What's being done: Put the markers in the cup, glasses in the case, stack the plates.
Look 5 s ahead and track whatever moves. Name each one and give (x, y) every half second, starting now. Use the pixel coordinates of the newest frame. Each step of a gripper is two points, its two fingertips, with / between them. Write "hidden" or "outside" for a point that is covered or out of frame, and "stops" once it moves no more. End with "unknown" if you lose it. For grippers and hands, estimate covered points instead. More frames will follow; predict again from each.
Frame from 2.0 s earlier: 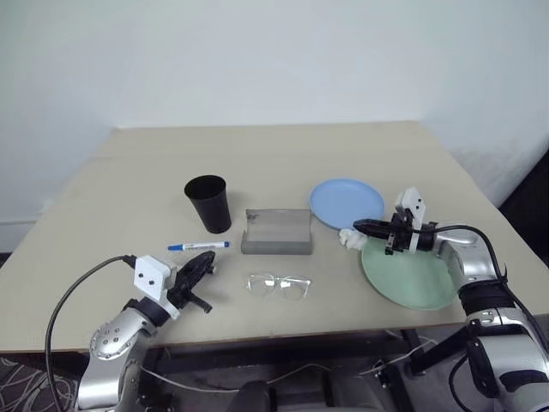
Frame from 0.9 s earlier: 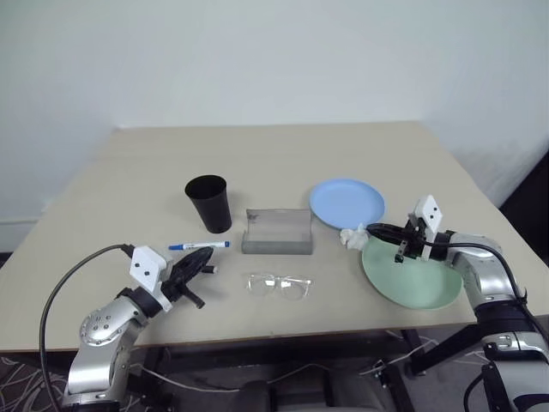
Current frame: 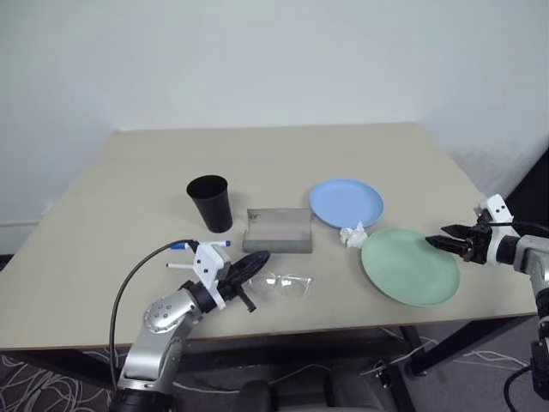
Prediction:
green plate: (411, 268) (411, 268) (408, 268) (405, 269) (372, 220) (355, 179) (347, 200) stops
crumpled white tissue: (354, 238) (354, 238) (354, 238) (354, 238) hidden (354, 238) (354, 238) (354, 238) (355, 229) (355, 218) (358, 207)
right gripper: (425, 239)/(440, 227) (425, 248)/(440, 241) (424, 249)/(436, 244) (425, 247)/(432, 245) (398, 198)/(404, 196) (389, 169)/(392, 168) (383, 166)/(383, 161) (365, 212)/(371, 201) (361, 214)/(366, 206) (358, 209)/(363, 205) (357, 201)/(361, 198)

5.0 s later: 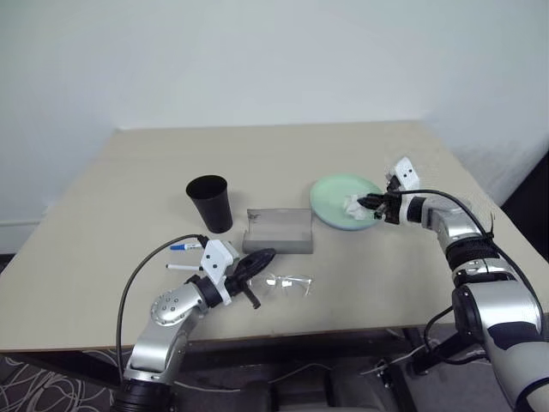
clear glasses: (279, 285) (279, 285) (279, 285) (279, 285) (279, 285) (280, 282) (282, 282) (286, 259) (280, 220) (280, 233) (280, 234)
left gripper: (276, 251)/(274, 248) (273, 257)/(270, 254) (262, 282)/(262, 279) (270, 287)/(274, 272) (277, 289)/(285, 264) (283, 285)/(287, 272) (281, 277)/(283, 274) (286, 254)/(287, 250) (283, 215)/(284, 212) (280, 229)/(281, 226) (285, 227)/(282, 212)
right gripper: (357, 201)/(361, 198) (348, 201)/(360, 187) (335, 239)/(341, 220) (330, 245)/(338, 227) (330, 246)/(339, 229) (327, 246)/(336, 229) stops

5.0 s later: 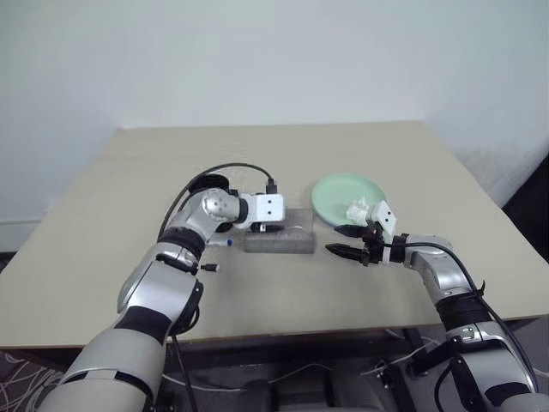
black-capped marker: (192, 267) (192, 267) (192, 267) (192, 267) (192, 267) (192, 267) (192, 267) (192, 267) (202, 257) (208, 228) (205, 198)
left gripper: (285, 227)/(282, 212) (281, 208)/(280, 194) (280, 217)/(279, 206) (275, 232)/(274, 227) (260, 243)/(260, 239) (194, 275)/(204, 251) (212, 275)/(220, 253) (208, 279)/(215, 260) (221, 261)/(223, 257) (221, 225)/(221, 221) (213, 187)/(210, 183)

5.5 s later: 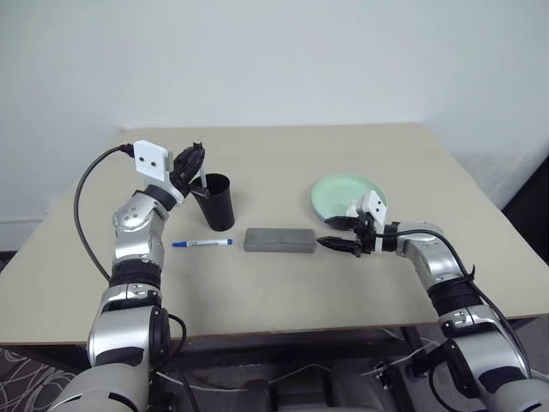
black-capped marker: (202, 168) hidden (207, 210) stops
blue-capped marker: (200, 245) (200, 245) (200, 245) (200, 245) (200, 245) (199, 249) (197, 257) (197, 261) (197, 266) (200, 265) (207, 264)
left gripper: (204, 149)/(199, 146) (215, 154)/(196, 146) (200, 165)/(182, 144) (181, 238)/(178, 215) (190, 252)/(187, 230) (198, 255)/(194, 237) (196, 262)/(196, 252) (195, 261)/(196, 257) (201, 264)/(203, 257) (208, 270)/(209, 259) (215, 265)/(215, 257)

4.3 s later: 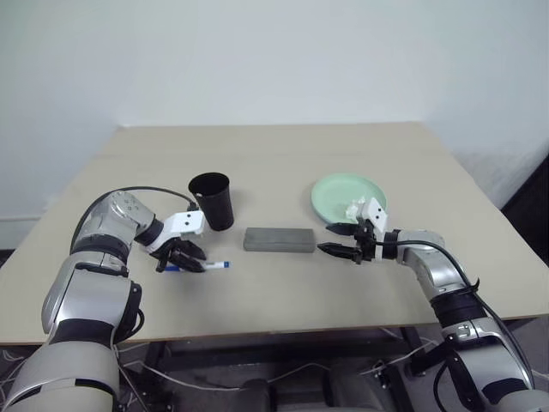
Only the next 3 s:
blue-capped marker: (197, 266) (204, 264) (227, 192) (217, 138) (205, 150) (213, 181) (219, 201)
left gripper: (205, 271)/(207, 259) (212, 267)/(213, 258) (233, 193)/(230, 186) (222, 134)/(214, 130) (210, 144)/(201, 142) (217, 157)/(200, 153) (222, 160)/(196, 153)
right gripper: (317, 245)/(325, 227) (317, 247)/(325, 229) (316, 245)/(325, 227) (315, 236)/(324, 216) (315, 229)/(324, 210) stops

